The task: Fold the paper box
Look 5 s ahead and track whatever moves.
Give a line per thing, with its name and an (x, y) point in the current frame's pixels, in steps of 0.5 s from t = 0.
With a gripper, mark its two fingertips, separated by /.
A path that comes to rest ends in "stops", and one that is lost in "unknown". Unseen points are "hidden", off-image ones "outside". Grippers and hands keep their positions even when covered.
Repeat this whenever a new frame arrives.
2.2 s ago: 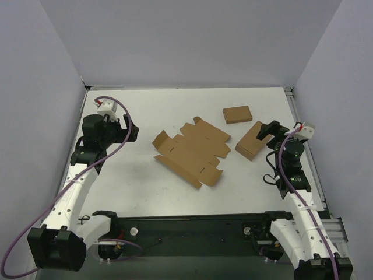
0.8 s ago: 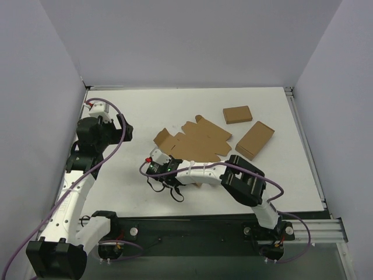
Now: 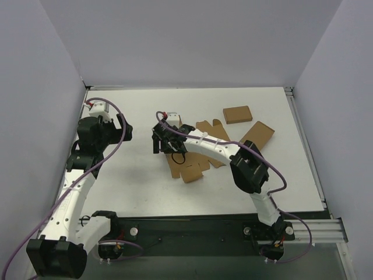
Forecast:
flat brown cardboard box blank: (196, 148) (198, 147) (200, 147) (202, 146) (188, 113) (189, 132) (191, 148) (191, 153) stops
robot's left gripper: (111, 130)/(131, 127) (145, 158)/(160, 153) (164, 164)/(174, 160) (177, 151)/(177, 151) (171, 116)/(171, 116) (168, 135)/(168, 135) (170, 150)/(170, 150) stops
robot's right gripper: (158, 150)/(173, 149) (208, 136)/(223, 140) (221, 135)/(237, 139) (223, 140)/(240, 142) (216, 129)/(232, 119) (214, 123)/(228, 99) (198, 123)/(209, 102) (200, 133)/(206, 118) (196, 138)/(205, 121) (197, 138)/(206, 118) (198, 132)/(202, 122)

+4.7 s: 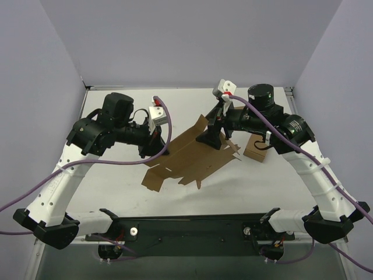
flat brown cardboard box blank: (191, 153) (190, 153) (190, 155) (188, 155) (187, 156) (184, 155) (182, 154) (187, 156) (196, 162) (200, 171) (200, 171)
robot's left gripper: (169, 152)/(169, 152) (169, 151)/(169, 151) (168, 152)/(168, 152) (167, 151)/(167, 151) (167, 150)/(167, 150) (168, 149)/(168, 149) (168, 151)/(168, 151) (171, 150)/(171, 150) (178, 156)/(178, 156) (182, 168)/(182, 168) (179, 168)/(179, 168)
robot's right gripper: (197, 137)/(204, 119) (199, 132)/(202, 123) (203, 132)/(205, 128) (202, 133)/(204, 129) (201, 131)/(204, 127) (198, 132)/(199, 131) (192, 129)/(194, 127) (182, 140)/(201, 127) (210, 147)/(227, 123) (192, 160)/(200, 137) (196, 156)/(198, 151)

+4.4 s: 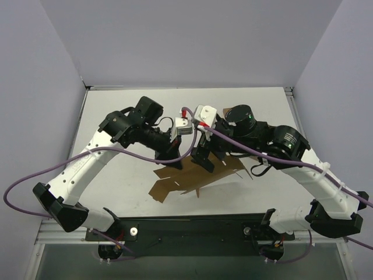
flat brown cardboard box blank: (200, 171) (200, 171) (200, 171) (199, 169) (191, 176) (195, 180) (196, 181) stops
robot's left gripper: (182, 167)/(182, 167) (179, 168)/(179, 168) (176, 164)/(177, 166) (151, 120)/(162, 141) (124, 93)/(142, 106) (142, 110)/(154, 121) (158, 127)/(164, 134) (169, 136)/(174, 144) (174, 143)/(175, 145) (176, 144)/(176, 145) (177, 151)/(177, 151)
robot's right gripper: (192, 158)/(202, 134) (195, 161)/(199, 146) (196, 154)/(196, 154) (209, 153)/(209, 153) (207, 150)/(207, 150) (206, 144)/(206, 144) (208, 143)/(208, 143) (208, 143)/(208, 143) (209, 143)/(209, 143) (207, 142)/(207, 142) (210, 135)/(221, 135)

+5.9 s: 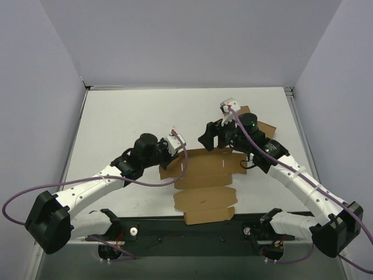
flat brown cardboard box blank: (204, 182) (205, 184) (203, 185) (196, 183) (194, 180) (194, 179) (195, 178) (199, 179) (197, 181) (194, 184) (192, 186)
robot's left gripper: (178, 154)/(178, 155) (179, 156)/(179, 157) (177, 153)/(177, 154) (168, 140)/(179, 148) (157, 161)/(168, 165) (161, 165)/(171, 167) (169, 165)/(173, 167) (173, 169)/(174, 170) (177, 175)/(177, 175) (178, 174)/(183, 175) (169, 151)/(181, 153)
robot's right gripper: (200, 138)/(212, 132) (202, 156)/(208, 144) (203, 155)/(203, 155) (206, 159)/(206, 159) (207, 156)/(207, 156) (208, 156)/(208, 156) (209, 155)/(209, 155) (210, 156)/(210, 156) (208, 161)/(208, 161) stops

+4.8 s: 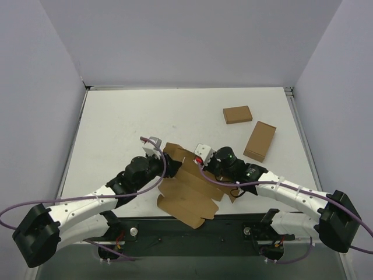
flat brown cardboard box blank: (192, 185) (192, 188) (191, 191) (191, 193) (192, 193) (190, 190) (190, 189) (189, 186) (186, 181) (185, 180) (188, 177)
robot's left gripper: (172, 160)/(181, 162) (175, 147)/(187, 149) (177, 153)/(188, 153) (180, 155)/(187, 155) (174, 157)/(186, 159) (176, 158)/(186, 164) (182, 159)/(183, 159) (175, 155)/(175, 155) (168, 152)/(168, 152) stops
robot's right gripper: (206, 161)/(206, 161) (203, 162)/(203, 162) (204, 161)/(204, 161) (203, 162)/(203, 162) (202, 162)/(202, 162) (203, 161)/(203, 161) (204, 162)/(204, 161) (206, 159)/(214, 154) (192, 162)/(200, 167) (185, 154)/(190, 160) (191, 151)/(192, 152)

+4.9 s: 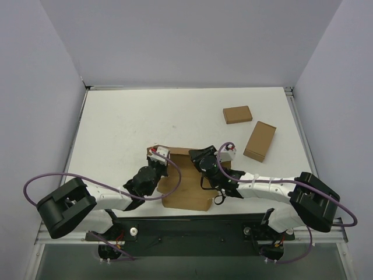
flat brown cardboard box blank: (188, 177) (193, 176) (198, 178) (205, 191) (212, 198) (208, 183) (206, 181) (199, 173) (192, 176) (191, 181) (193, 185)
robot's left gripper: (167, 154)/(167, 154) (162, 151)/(174, 156) (149, 149)/(163, 152) (154, 157)/(167, 161) (162, 162)/(174, 168) (162, 173)/(174, 180) (157, 173)/(170, 177) (164, 167)/(164, 167) (153, 158)/(153, 158) (154, 162)/(154, 162) (147, 159)/(157, 160)
robot's right gripper: (191, 151)/(192, 153) (191, 151)/(191, 151) (195, 159)/(195, 159) (202, 168)/(202, 168) (209, 177)/(209, 177) (204, 161)/(204, 161) (202, 161)/(202, 161) (198, 155)/(198, 155) (190, 158)/(190, 158) (191, 166)/(191, 166) (195, 166)/(195, 166)

